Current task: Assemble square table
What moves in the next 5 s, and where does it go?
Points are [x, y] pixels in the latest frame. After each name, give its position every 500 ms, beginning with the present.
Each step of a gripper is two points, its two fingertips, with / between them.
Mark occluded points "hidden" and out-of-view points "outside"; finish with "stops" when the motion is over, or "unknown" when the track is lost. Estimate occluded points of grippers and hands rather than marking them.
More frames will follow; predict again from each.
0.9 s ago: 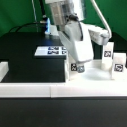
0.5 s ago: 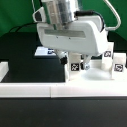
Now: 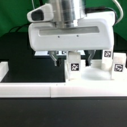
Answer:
gripper: [61, 66]/[87, 65] [69, 66]/[81, 66] [69, 66]/[76, 68] [71, 65]/[73, 69] [69, 65]/[85, 69] [64, 66]/[88, 66] [64, 67]/[87, 65] [69, 66]/[79, 67] [72, 64]/[75, 68] [72, 62]/[76, 70] [68, 64]/[85, 69]

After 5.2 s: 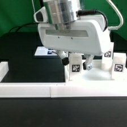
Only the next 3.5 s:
white square tabletop with attached legs: [96, 73] [96, 73] [96, 73] [95, 72] [96, 70] [96, 70] [96, 72] [95, 73]
gripper: [67, 65]/[86, 69] [63, 67]/[86, 66] [69, 66]/[79, 67] [71, 65]/[74, 69] [75, 64]/[74, 69] [76, 64]/[73, 69] [79, 60]/[75, 72] [87, 38]/[84, 45]

